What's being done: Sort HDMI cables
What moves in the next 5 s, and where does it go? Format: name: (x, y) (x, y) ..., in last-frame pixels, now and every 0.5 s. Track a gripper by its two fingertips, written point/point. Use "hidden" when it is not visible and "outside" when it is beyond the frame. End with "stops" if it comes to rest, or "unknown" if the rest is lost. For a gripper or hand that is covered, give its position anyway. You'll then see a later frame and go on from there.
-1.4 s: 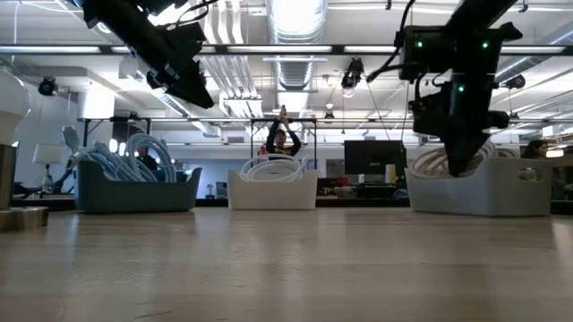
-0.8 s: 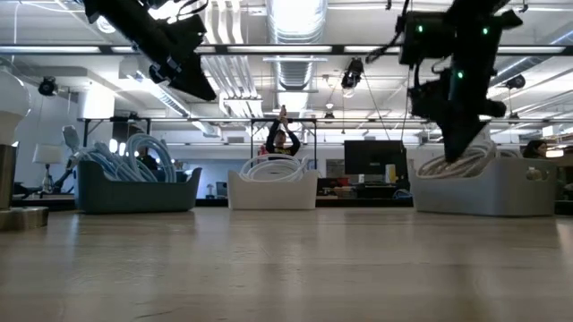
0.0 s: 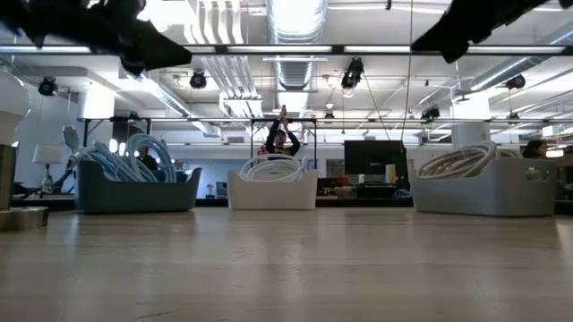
robot's left gripper: (189, 58)/(190, 54) (174, 60)/(174, 56) (172, 79)/(172, 75) (172, 95)/(172, 91) stops
robot's right gripper: (412, 53)/(412, 53) (434, 51)/(434, 51) (456, 57)/(456, 57) (456, 81)/(456, 81) stops

